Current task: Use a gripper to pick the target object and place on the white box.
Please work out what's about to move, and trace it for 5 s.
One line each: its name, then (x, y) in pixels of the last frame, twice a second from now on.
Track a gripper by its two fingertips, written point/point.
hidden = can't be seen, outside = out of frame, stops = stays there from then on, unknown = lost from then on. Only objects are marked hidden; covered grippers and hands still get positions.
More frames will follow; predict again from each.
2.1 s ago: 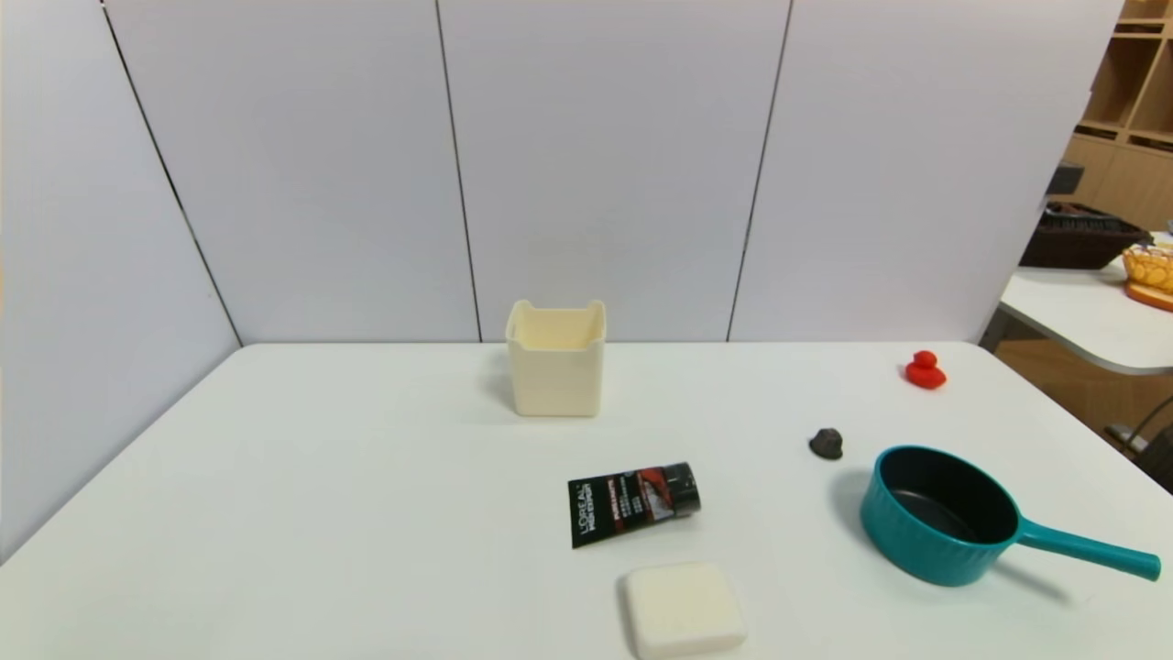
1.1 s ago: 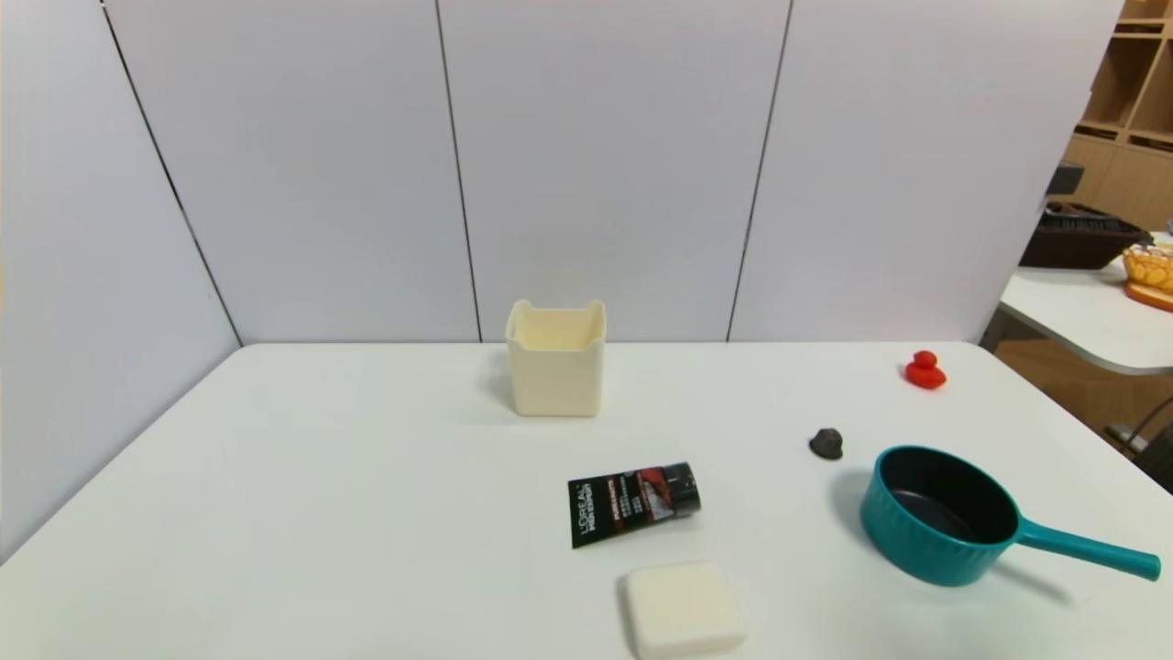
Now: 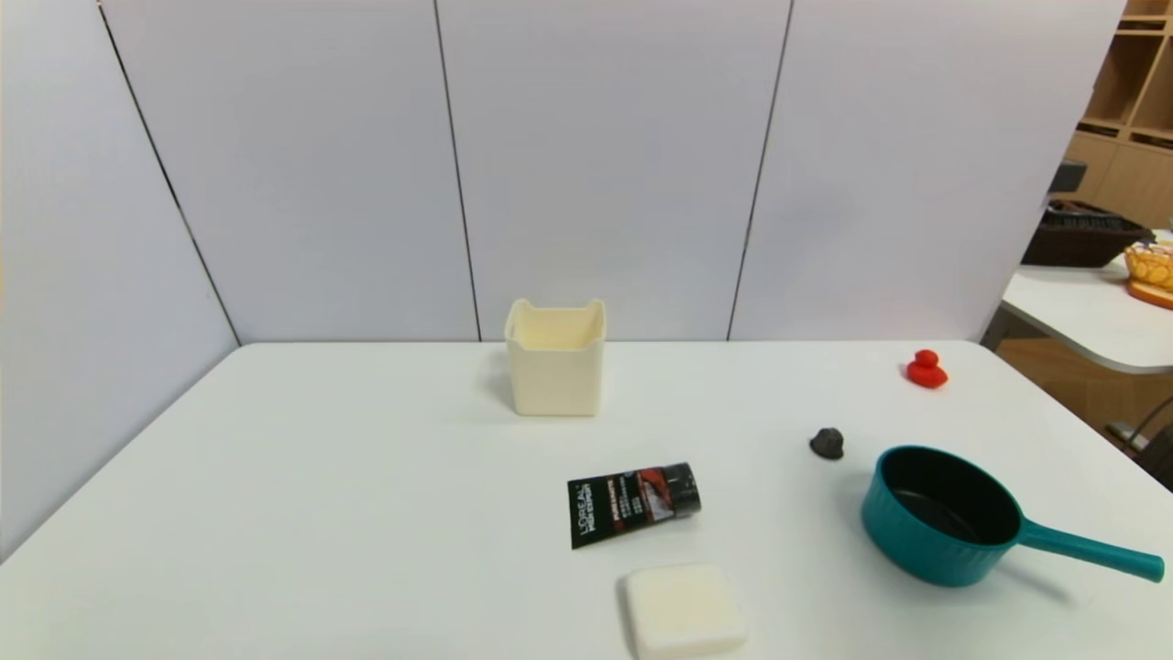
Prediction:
teal saucepan: (959, 519) (959, 519) (959, 519) (959, 519) (959, 519) (959, 519) (959, 519) (959, 519) (957, 491) (956, 445) (962, 256)
robot's right gripper: outside outside outside/(1038, 455) (1057, 535)/(1117, 466) (1008, 495)/(1091, 453) (948, 495)/(1038, 473) (930, 520)/(1018, 500) (962, 526)/(1006, 517) (980, 518)/(986, 517) (980, 442)/(985, 440) (992, 220)/(999, 216)

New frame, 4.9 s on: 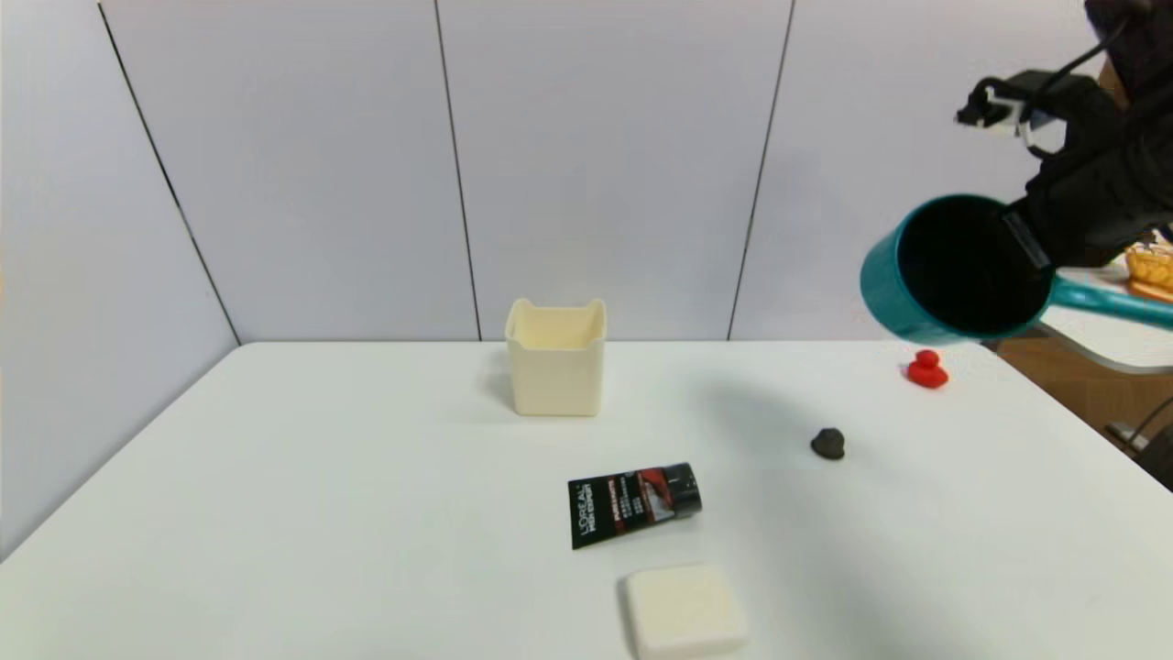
teal saucepan: (973, 273) (889, 148) (740, 140) (623, 196) (557, 240) (548, 258) (567, 259) (573, 267) (568, 275) (568, 285) (568, 301)
robot's right gripper: (994, 253)/(1001, 249) (915, 100)/(921, 95) (738, 79)/(743, 74) (624, 154)/(627, 149) (563, 197)/(566, 192) (557, 214)/(560, 209) (579, 210)/(581, 206) (586, 223)/(588, 218) (581, 226)/(584, 221) (577, 235)/(579, 231) (567, 251)/(575, 233)

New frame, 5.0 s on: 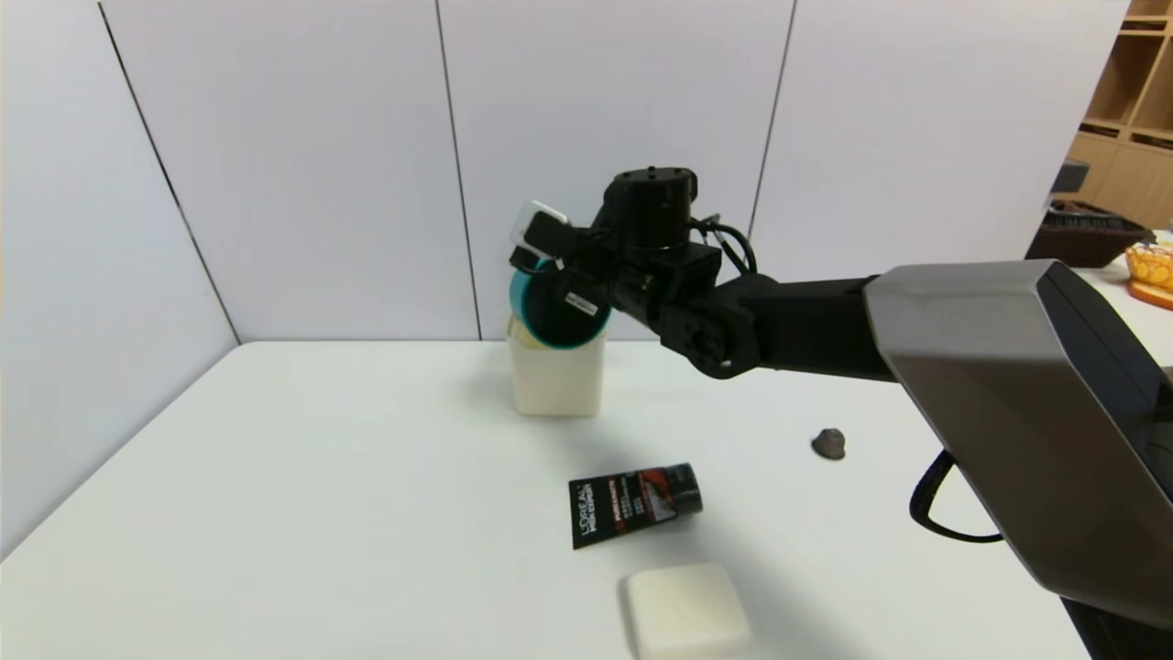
robot's right gripper: (567, 251)/(575, 233) (562, 261)/(590, 210) (564, 214)/(606, 145) (733, 127)/(812, 51) (952, 124)/(1074, 82) (1142, 96)/outside outside stops

